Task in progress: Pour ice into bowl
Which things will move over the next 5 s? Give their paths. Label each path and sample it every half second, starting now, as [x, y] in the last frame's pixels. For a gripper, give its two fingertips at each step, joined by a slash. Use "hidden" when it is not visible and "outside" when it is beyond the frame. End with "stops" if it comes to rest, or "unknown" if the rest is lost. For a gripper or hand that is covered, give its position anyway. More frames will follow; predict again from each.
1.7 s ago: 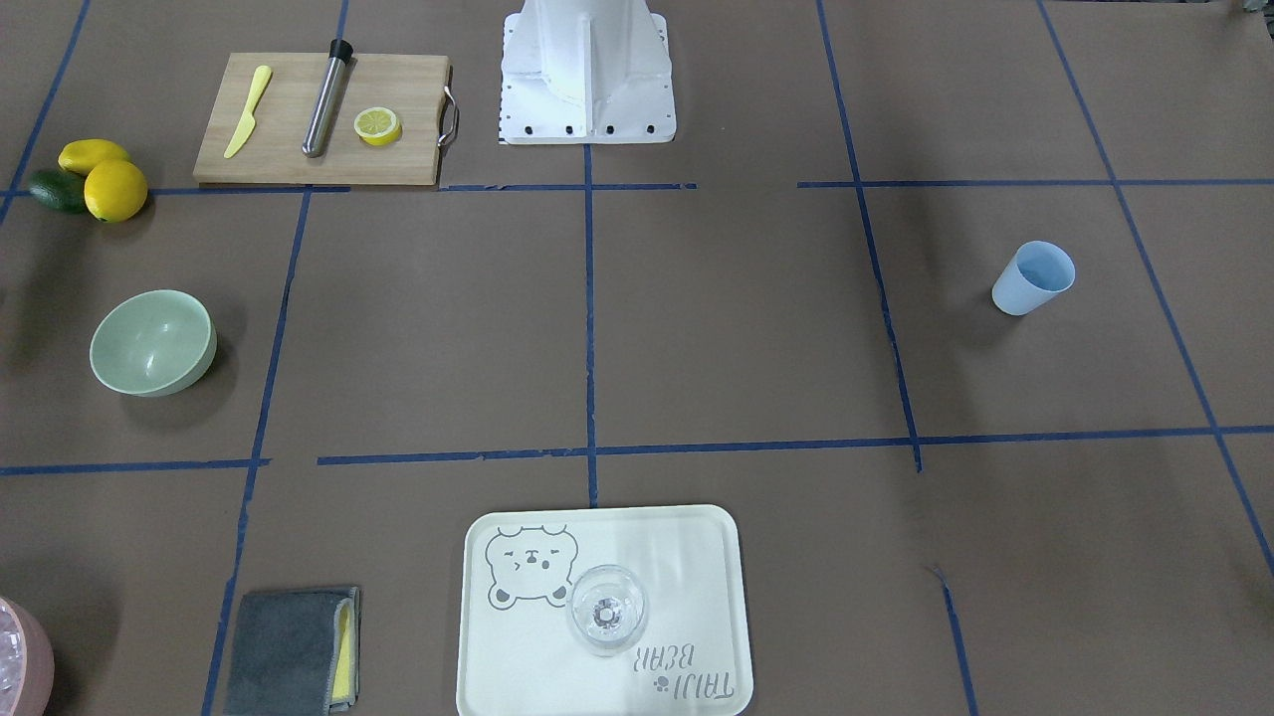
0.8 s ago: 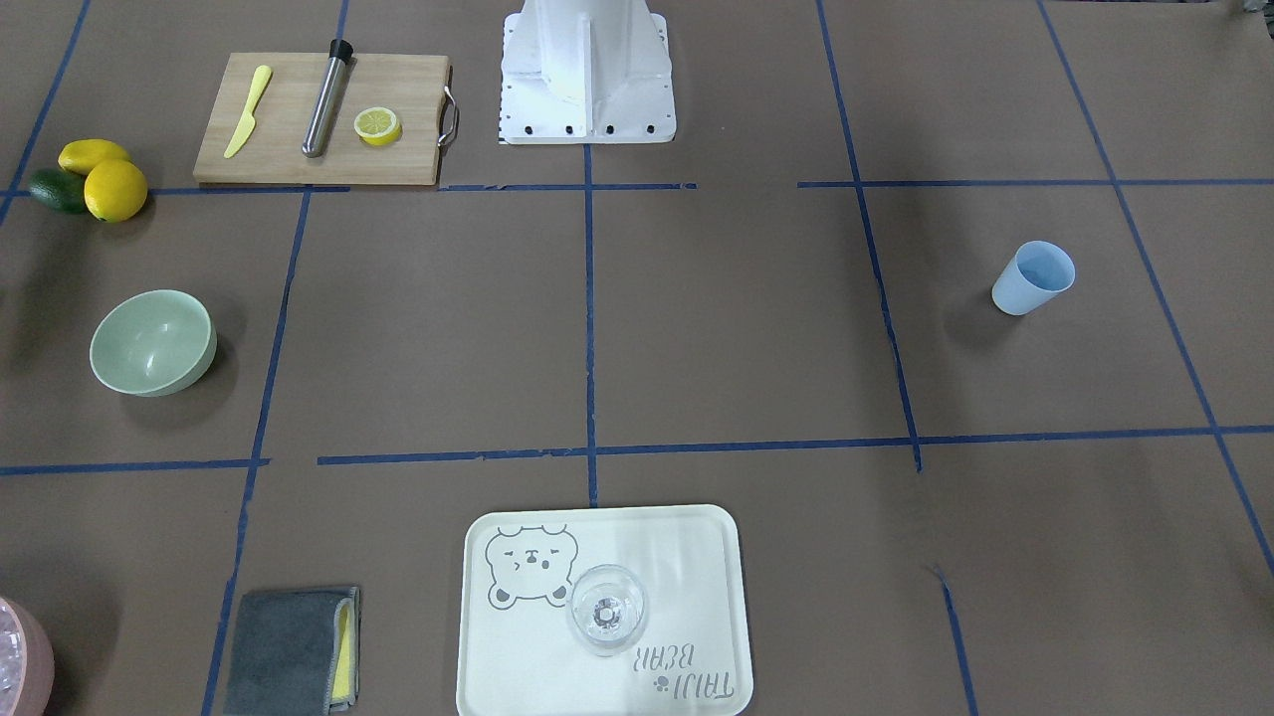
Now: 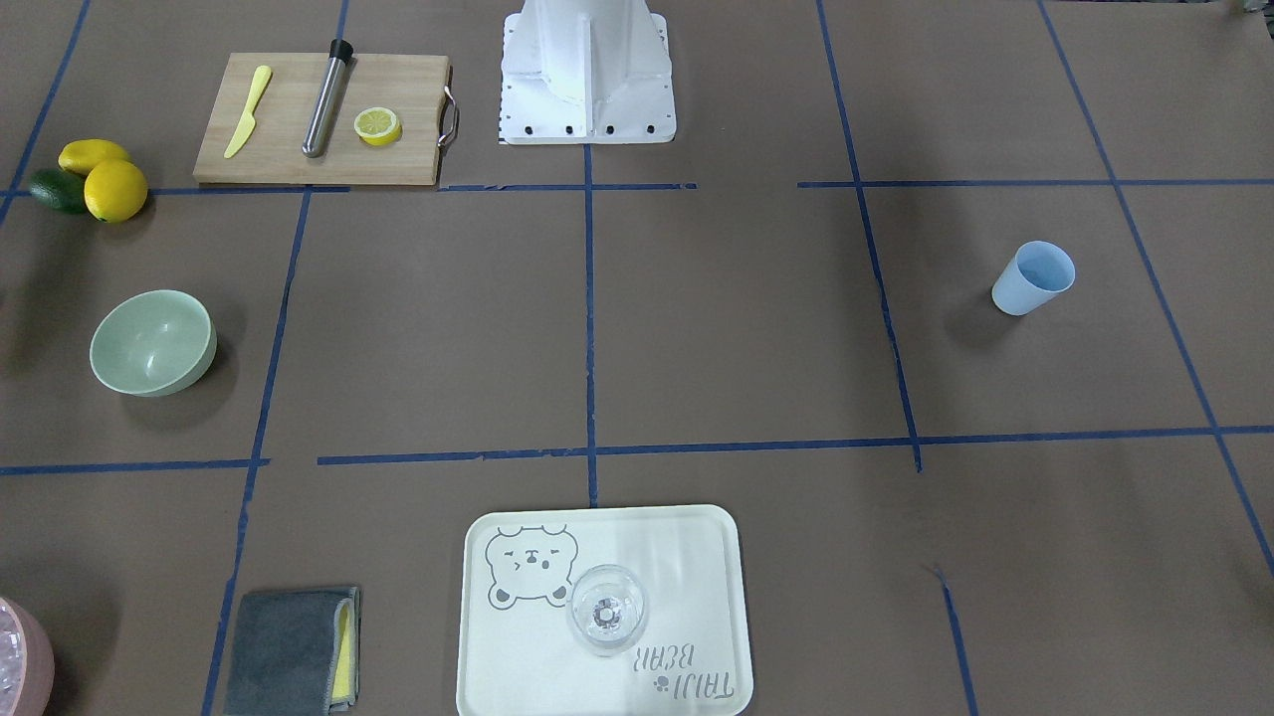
green bowl: [153, 342] [153, 342] [155, 342] [159, 342] [164, 342] [201, 339] [335, 328] [470, 316] [553, 309] [579, 305] [607, 302]
robot's left gripper: outside outside outside outside outside outside outside [1245, 258]/[1177, 237] [1220, 234]/[1146, 216] [1208, 227]/[1134, 211] [1192, 224]/[1119, 207]
robot's right gripper: outside outside [40, 330]/outside [110, 354]/[38, 365] [136, 351]/[85, 359] [142, 357]/[139, 357] [276, 346]/[273, 346] [439, 329]/[436, 329] [523, 311]/[521, 311] [545, 310]/[542, 310] [566, 302]/[563, 301]

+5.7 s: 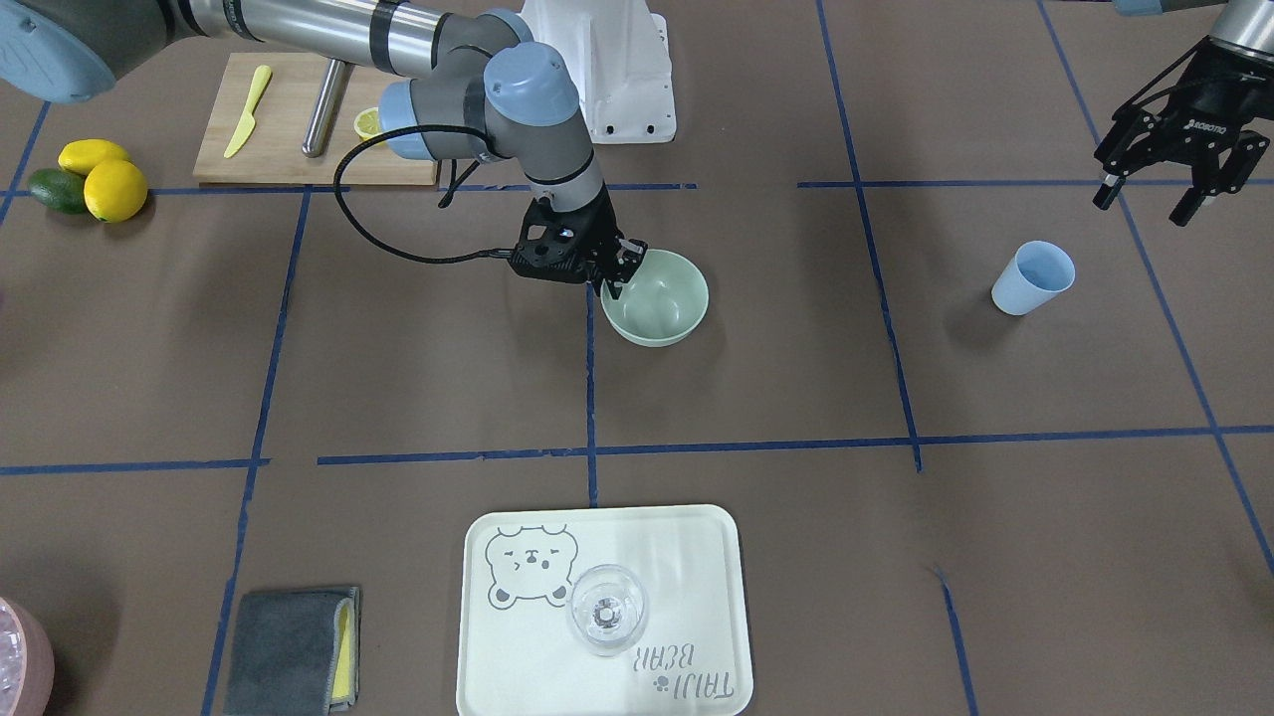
robot's left gripper: [1175, 223]/[1102, 208] [1147, 208]/[1075, 197] [1136, 192]/[1067, 181] [1121, 197]/[1047, 193] [1081, 207]/[1015, 208] [1097, 222]/[1035, 225] [1062, 229]/[999, 229] [1053, 245]/[991, 247] [1057, 257]/[995, 260] [1067, 265]/[1004, 270] [1075, 278]/[1012, 285]
robot's right gripper: [613, 296]/[606, 295] [632, 285]/[574, 276] [544, 270]/[477, 260] [484, 269]/[416, 260] [484, 268]/[415, 261] [488, 267]/[419, 260] [490, 266]/[421, 259] [465, 271]/[395, 263] [374, 291]/[297, 285] [307, 292]/[224, 287] [286, 292]/[202, 288]

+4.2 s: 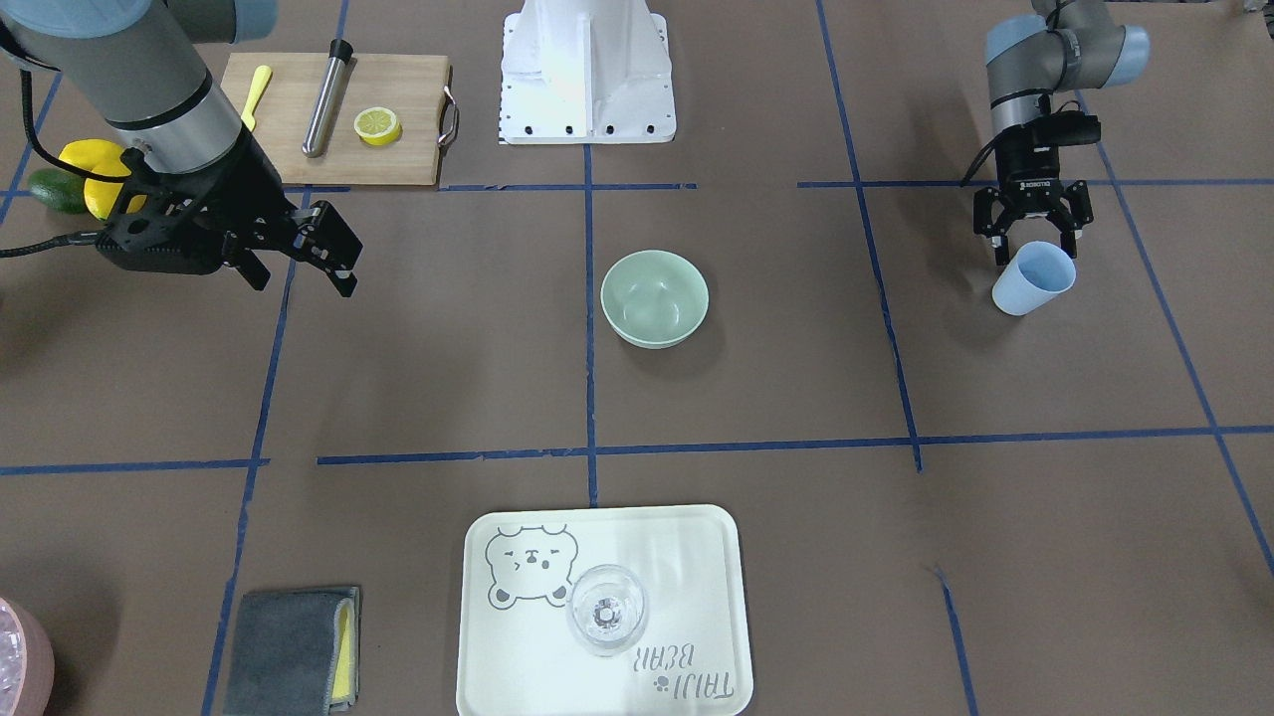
light blue cup: [1033, 278] [1037, 281] [1040, 284] [1043, 287] [1044, 288] [999, 286] [914, 281] [828, 276] [753, 284] [728, 290] [726, 280]
robot's left gripper: [1067, 260]/[1005, 265] [1066, 267]/[1003, 273] [1071, 284]/[1008, 292] [1076, 292]/[1013, 302] [1069, 302]/[1011, 312] [1054, 314]/[1004, 318] [954, 318]/[897, 314] [852, 305]/[797, 305] [770, 310]/[733, 314] [735, 313]/[723, 319] [727, 300]/[737, 306]
robot's right gripper: [348, 291]/[269, 286] [292, 292]/[209, 288] [285, 293]/[201, 288] [286, 293]/[202, 289] [293, 294]/[209, 290] [302, 293]/[219, 290] [302, 293]/[219, 290] [296, 298]/[213, 294] [291, 302]/[208, 297] [289, 306]/[206, 300] [289, 313]/[206, 306]

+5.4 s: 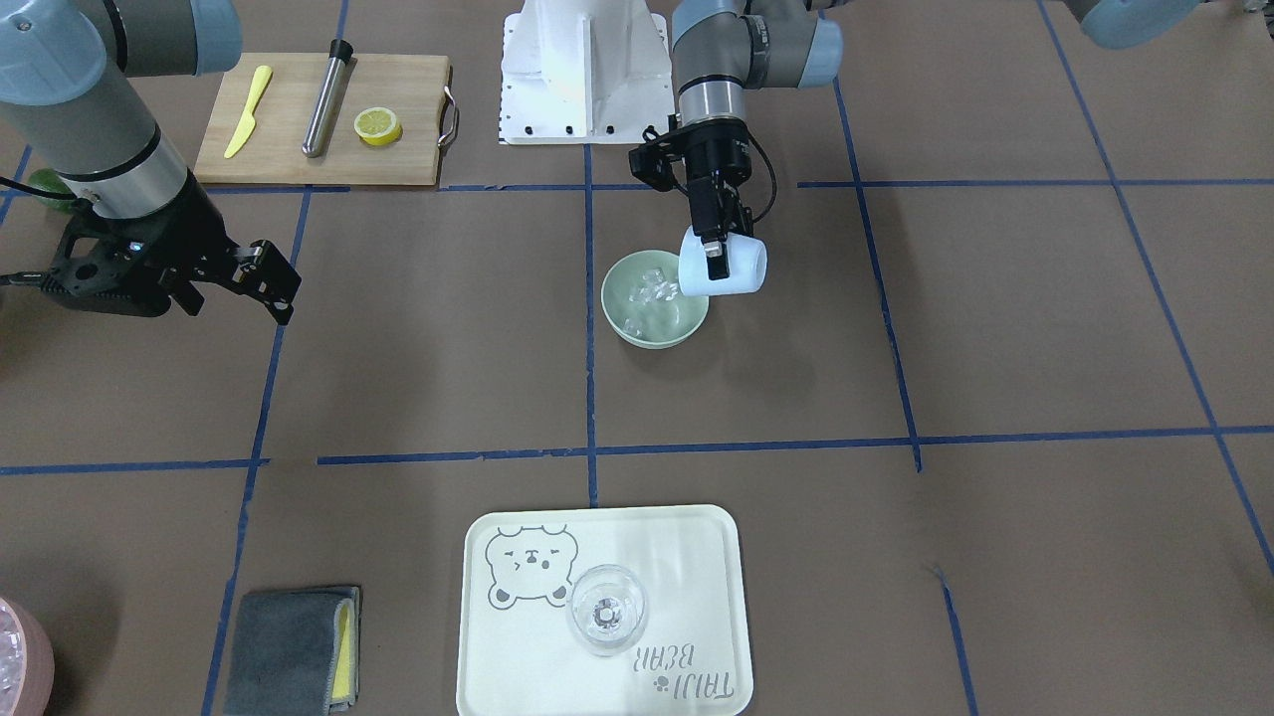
light blue cup: [721, 263] [723, 255] [727, 248] [789, 244] [851, 239] [912, 235] [983, 245] [1053, 255] [1050, 263] [1047, 271] [1044, 276]
robot's left gripper: [719, 279]/[739, 288] [713, 275]/[736, 284] [731, 265]/[733, 278] [788, 254]/[752, 267] [849, 265]/[797, 272] [935, 262]/[881, 265] [1013, 278]/[962, 281] [1073, 280]/[1024, 283] [1060, 289]/[1012, 291] [1058, 295]/[1011, 298] [1065, 299]/[1017, 302]

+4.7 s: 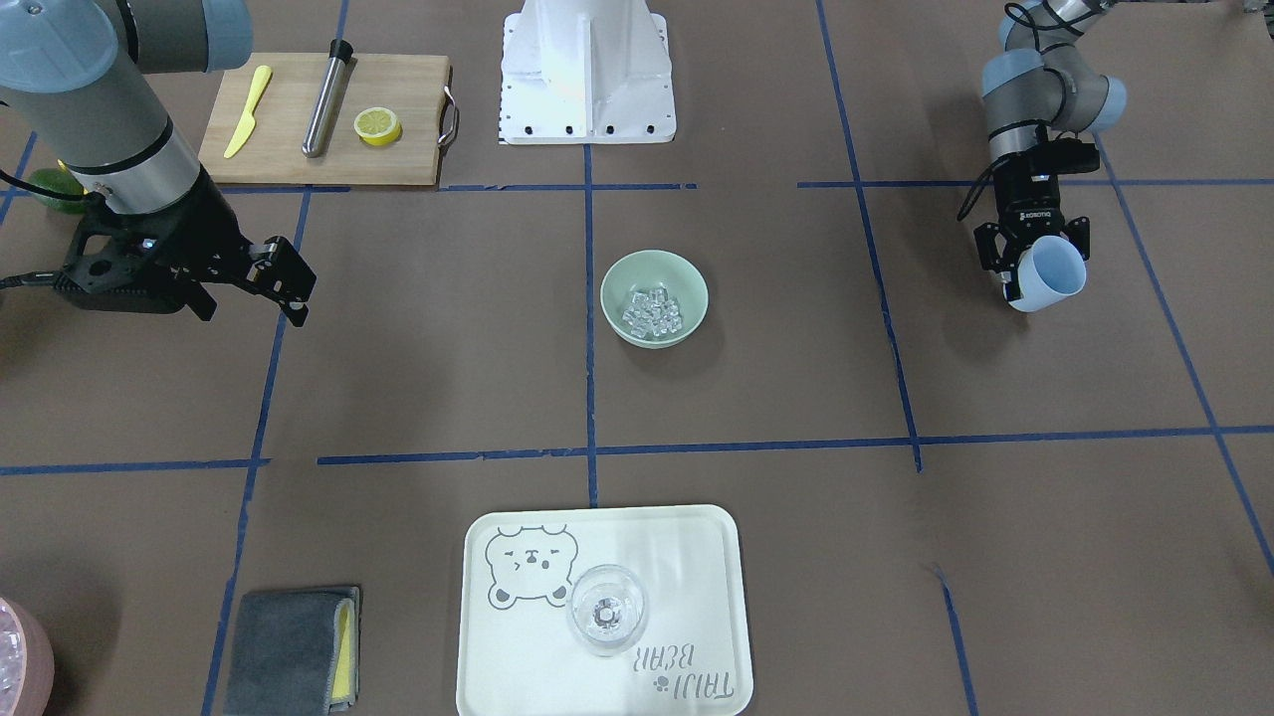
robot's left gripper: [1063, 298]/[1016, 301] [1062, 300]/[1015, 303] [1059, 303]/[1012, 306] [1055, 305]/[1008, 308] [1056, 300]/[990, 301] [1071, 294]/[1004, 294] [1072, 285]/[1005, 282] [1061, 271]/[995, 263] [1067, 239]/[1002, 224] [1132, 230]/[1063, 213] [1244, 266]/[1161, 251]
robot's right gripper: [300, 320]/[216, 315] [303, 320]/[219, 315] [304, 320]/[219, 315] [304, 320]/[220, 316] [305, 321]/[221, 316] [304, 322]/[220, 317] [305, 322]/[221, 317] [308, 320]/[224, 316] [309, 319]/[225, 315] [331, 310]/[248, 306] [406, 286]/[327, 285]

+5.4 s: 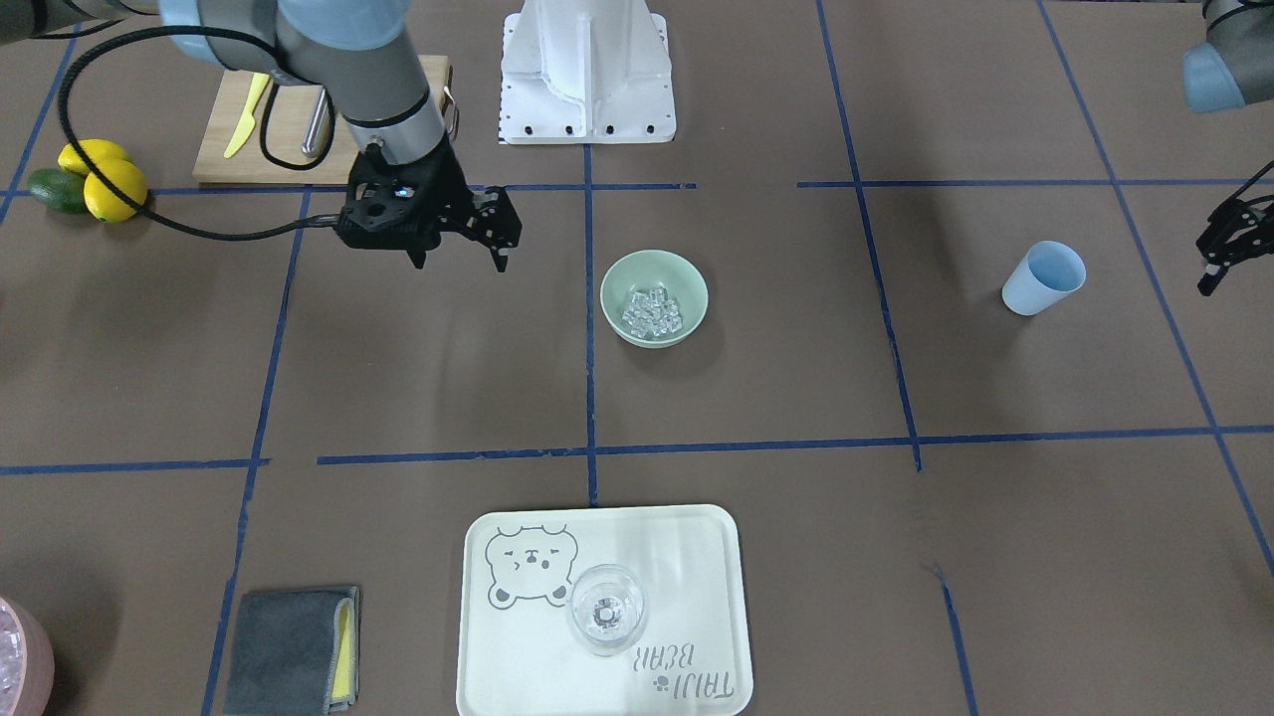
green bowl: [655, 298] [655, 298] [655, 298] [643, 299] [583, 302] [524, 305] [405, 309] [261, 312] [147, 315] [167, 320] [183, 324]
clear ice cubes: [653, 312] [653, 312] [653, 312] [641, 312] [585, 313] [529, 314] [416, 316] [280, 320] [173, 323] [191, 328] [205, 332]
robot's left gripper: outside/[1205, 292] outside/[1243, 314] outside/[1245, 302] stops
robot's right gripper: [498, 269]/[423, 267] [608, 295]/[538, 291] [628, 302]/[562, 298] [627, 292]/[579, 289] [610, 302]/[608, 302] [520, 309]/[517, 308] [294, 330]/[292, 331] [113, 329]/[110, 330] [100, 331]/[97, 332] [130, 335]/[127, 336] [155, 331]/[124, 339]

